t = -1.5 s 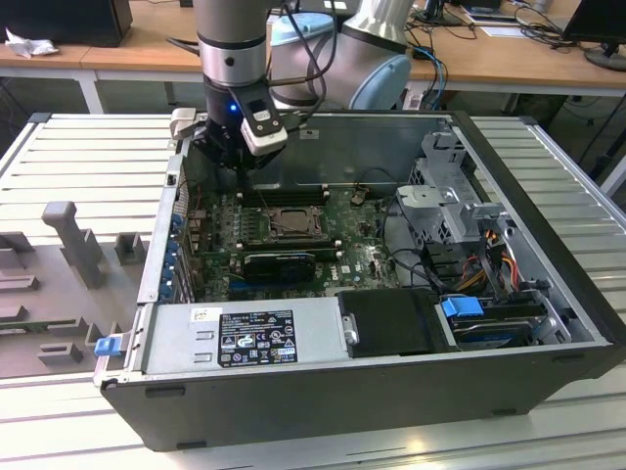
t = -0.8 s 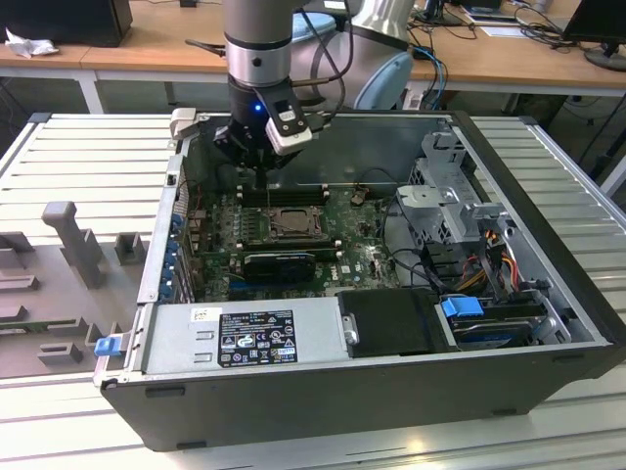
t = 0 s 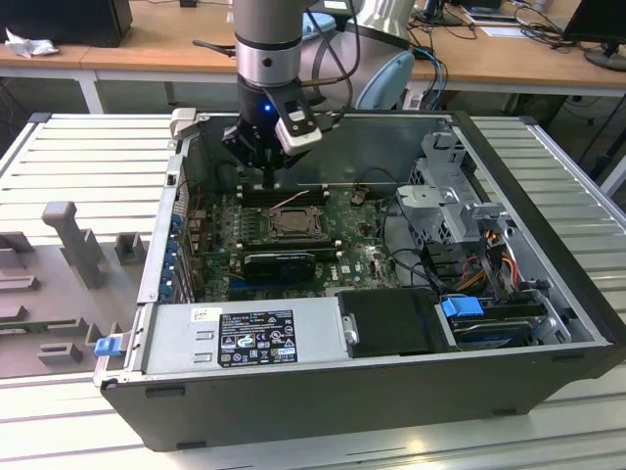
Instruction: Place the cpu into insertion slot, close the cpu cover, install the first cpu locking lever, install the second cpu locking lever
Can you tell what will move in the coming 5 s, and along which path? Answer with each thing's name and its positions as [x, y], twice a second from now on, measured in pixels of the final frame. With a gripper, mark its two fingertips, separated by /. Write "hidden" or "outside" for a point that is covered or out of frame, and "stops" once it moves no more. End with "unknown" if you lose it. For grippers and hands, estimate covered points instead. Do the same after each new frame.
gripper: [269, 188]/[269, 188] [272, 188]/[272, 188] [275, 186]/[275, 186] [278, 189]/[278, 189] [283, 191]/[283, 191] [289, 194]/[288, 194] [292, 195]/[292, 195] [295, 195]/[294, 195] [297, 196]/[297, 196] [301, 198]/[301, 198] [303, 200]/[302, 200]

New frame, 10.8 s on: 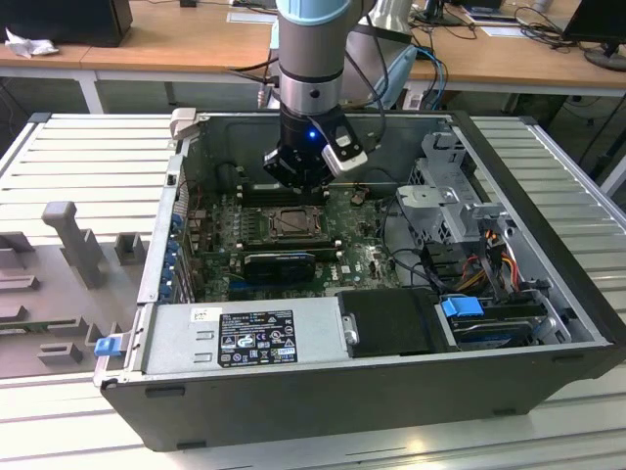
gripper: [305, 204]/[305, 204] [306, 199]/[305, 199] [306, 203]/[306, 203] [307, 205]/[306, 205] [307, 208]/[307, 208] [308, 212]/[308, 212] [308, 209]/[308, 209] [309, 208]/[308, 208] [310, 216]/[309, 216] [309, 223]/[308, 223] [302, 230]/[301, 230]

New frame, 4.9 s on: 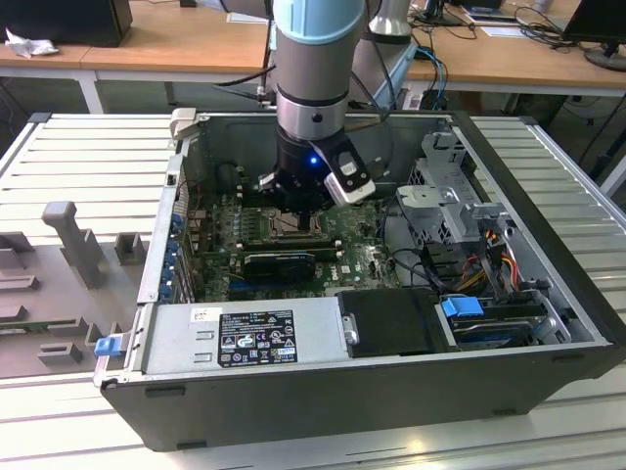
gripper: [304, 228]/[304, 228] [291, 232]/[290, 232] [288, 237]/[288, 237] [283, 239]/[283, 239] [276, 241]/[276, 241] [269, 241]/[269, 241] [269, 241]/[268, 241] [269, 240]/[268, 241] [268, 238]/[268, 238] [268, 229]/[267, 229] [267, 220]/[267, 220]

